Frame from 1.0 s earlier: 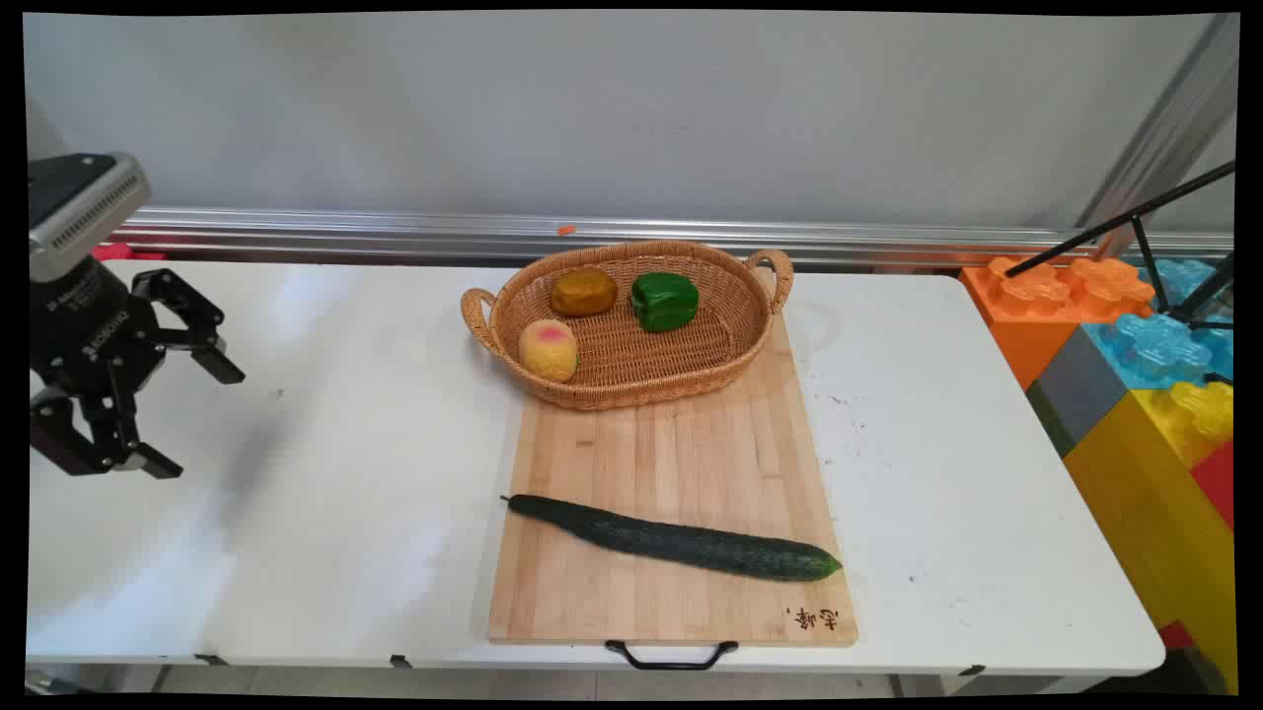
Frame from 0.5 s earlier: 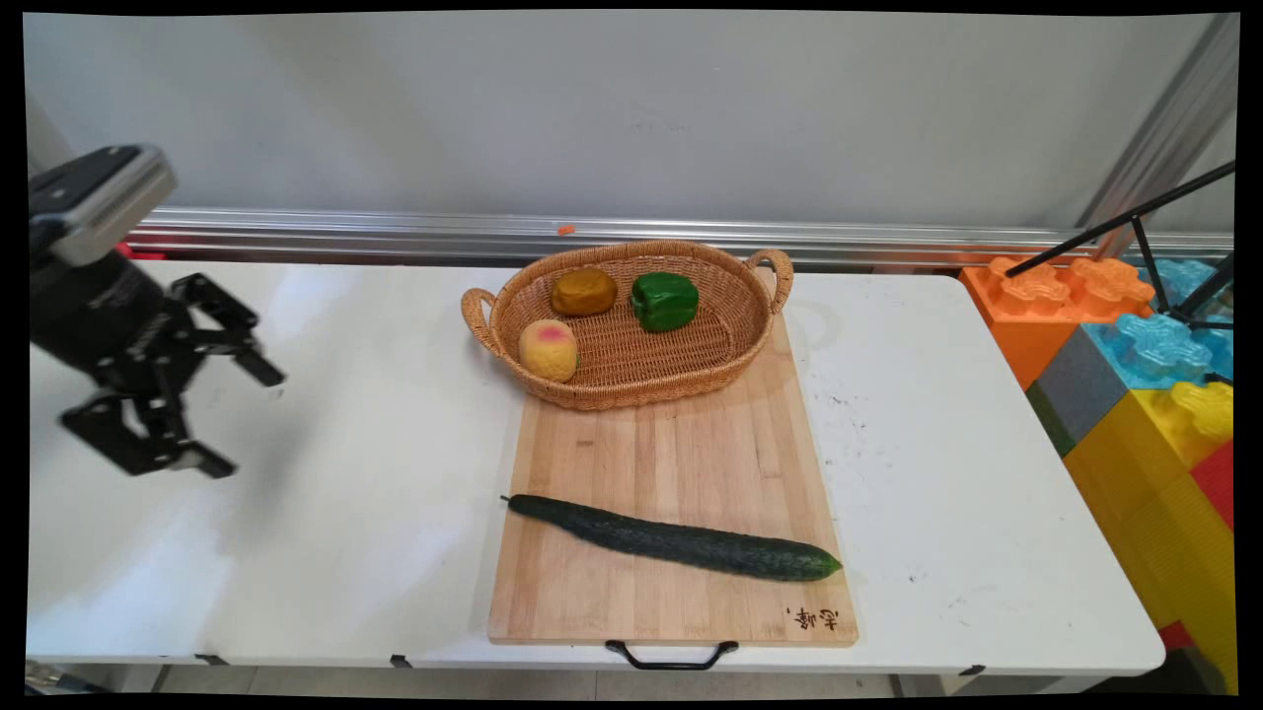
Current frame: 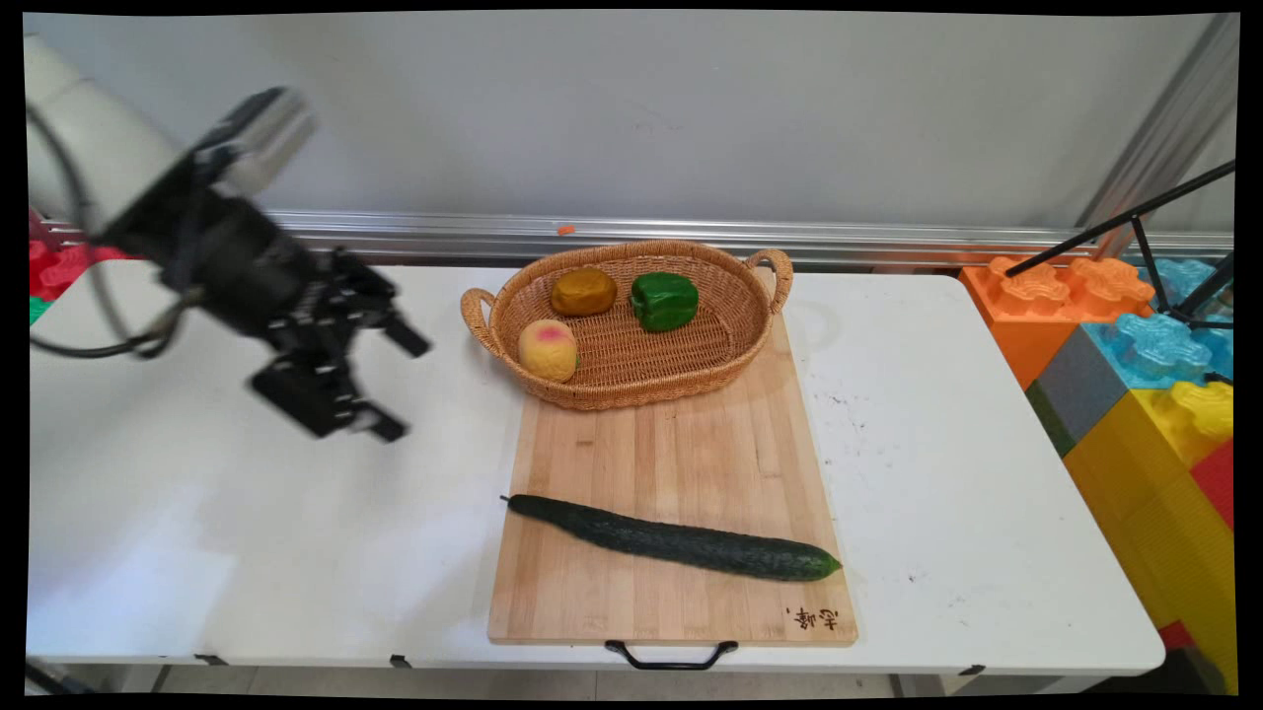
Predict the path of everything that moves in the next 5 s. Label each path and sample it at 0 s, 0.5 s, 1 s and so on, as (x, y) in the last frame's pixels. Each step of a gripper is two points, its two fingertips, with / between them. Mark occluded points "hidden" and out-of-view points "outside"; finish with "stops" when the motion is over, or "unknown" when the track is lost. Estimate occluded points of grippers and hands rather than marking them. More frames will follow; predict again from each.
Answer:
long dark green cucumber: (673, 542) (673, 542) (673, 542) (673, 542) (673, 542) (673, 541) (692, 525) (709, 420) (706, 331) (677, 299) (665, 305)
black robot gripper: (424, 349)/(401, 432) (559, 389)/(539, 469) (649, 461)/(626, 544) (666, 482)/(648, 565) (681, 499)/(666, 582) (686, 523)/(682, 564) (702, 507)/(698, 547) (720, 405)/(718, 440) (722, 319)/(718, 350) (691, 287)/(687, 315) (673, 288)/(666, 316)

